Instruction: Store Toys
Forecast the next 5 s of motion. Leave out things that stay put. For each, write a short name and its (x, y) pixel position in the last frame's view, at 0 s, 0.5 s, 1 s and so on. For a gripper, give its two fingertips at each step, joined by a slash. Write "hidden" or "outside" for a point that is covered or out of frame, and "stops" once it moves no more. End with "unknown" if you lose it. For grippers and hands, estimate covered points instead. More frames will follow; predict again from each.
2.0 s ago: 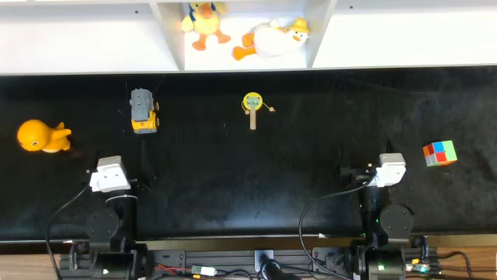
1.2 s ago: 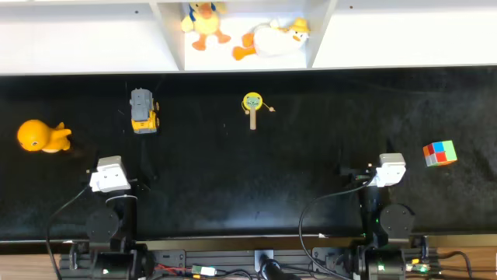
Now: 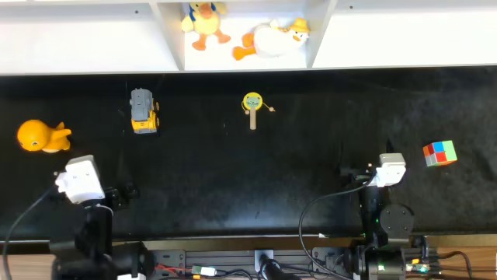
robot's left gripper: (75, 165)/(122, 154) (72, 160)/(120, 150) (68, 155)/(112, 139) (42, 174)/(79, 148) (24, 178)/(65, 158) (0, 174)/(45, 162) outside/(38, 158) (4, 146)/(46, 142) (11, 141)/(52, 138) (14, 145)/(45, 142) (23, 143)/(32, 142)

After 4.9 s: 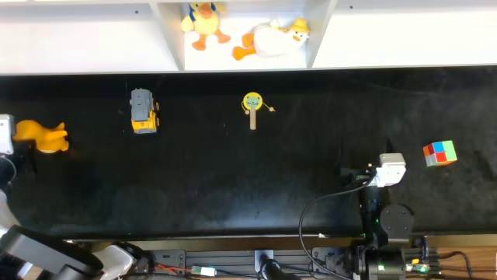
orange toy dinosaur: (40, 137) (40, 136) (30, 108) (25, 79) (20, 61) (29, 54) (35, 51) (38, 50) (42, 46) (43, 44) (46, 40)
robot's left gripper: (22, 143)/(33, 142) (26, 141)/(30, 141) (16, 121)/(19, 120) (18, 83)/(20, 82) (8, 72)/(11, 71) (17, 63)/(19, 62) (25, 59)/(27, 58) (27, 60)/(29, 59) (34, 53)/(36, 52) (33, 51)/(35, 50) (33, 47)/(36, 47)

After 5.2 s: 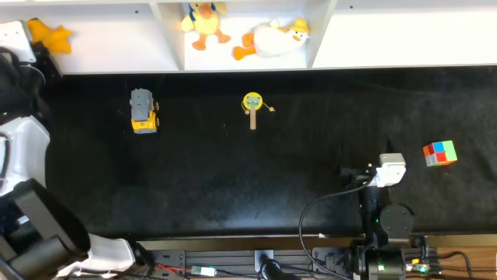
orange toy dinosaur: (47, 38) (50, 38) (47, 47) (45, 52) (44, 52) (42, 50) (42, 49) (44, 45) (46, 41) (46, 39) (48, 36)
robot's left gripper: (36, 44)/(39, 43) (41, 45)/(43, 44) (37, 57)/(39, 57) (33, 60)/(35, 59) (31, 60)/(33, 59) (29, 57)/(32, 57) (31, 57)/(34, 57) (33, 50)/(35, 50) (34, 48)/(36, 48) (34, 43)/(36, 42) (37, 41)/(39, 40)

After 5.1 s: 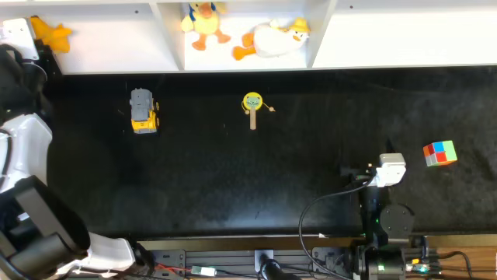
robot's left gripper: (37, 41)/(39, 40) (29, 42)/(47, 39) (17, 43)/(60, 37) (19, 46)/(62, 39) (25, 60)/(67, 52) (39, 89)/(81, 80) (60, 106)/(104, 99) (99, 118)/(140, 112) (116, 130)/(154, 125) (120, 122)/(157, 117) (123, 121)/(157, 116)

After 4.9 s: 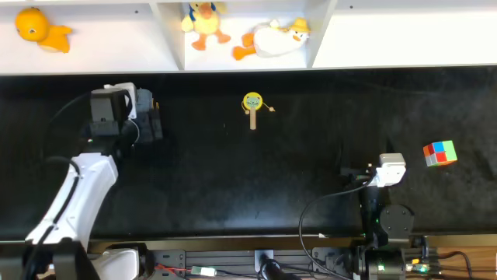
yellow and grey toy truck: (144, 111) (144, 111) (144, 111) (143, 111) (142, 110) (138, 102) (132, 89) (128, 77) (129, 61) (130, 46) (130, 43)
robot's left gripper: (122, 121)/(157, 116) (127, 118)/(152, 114) (128, 116)/(151, 113) (129, 116)/(151, 113) (132, 115)/(149, 113) (131, 114)/(148, 112) (121, 102)/(140, 99) (114, 78)/(133, 75) (117, 62)/(136, 59) (118, 48)/(137, 46) (118, 47)/(136, 44)

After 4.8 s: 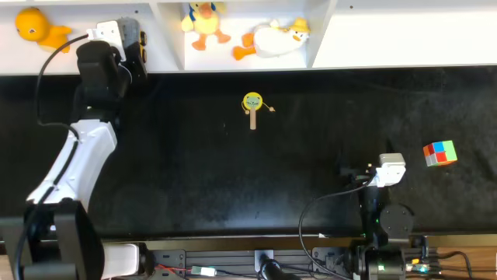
robot's left gripper: (119, 47)/(137, 45) (118, 45)/(136, 43) (108, 46)/(146, 40) (112, 65)/(150, 59) (107, 107)/(146, 100) (95, 118)/(138, 111) (94, 120)/(138, 114) (94, 133)/(138, 127) (98, 144)/(141, 137) (102, 147)/(144, 141) (102, 147)/(144, 141)

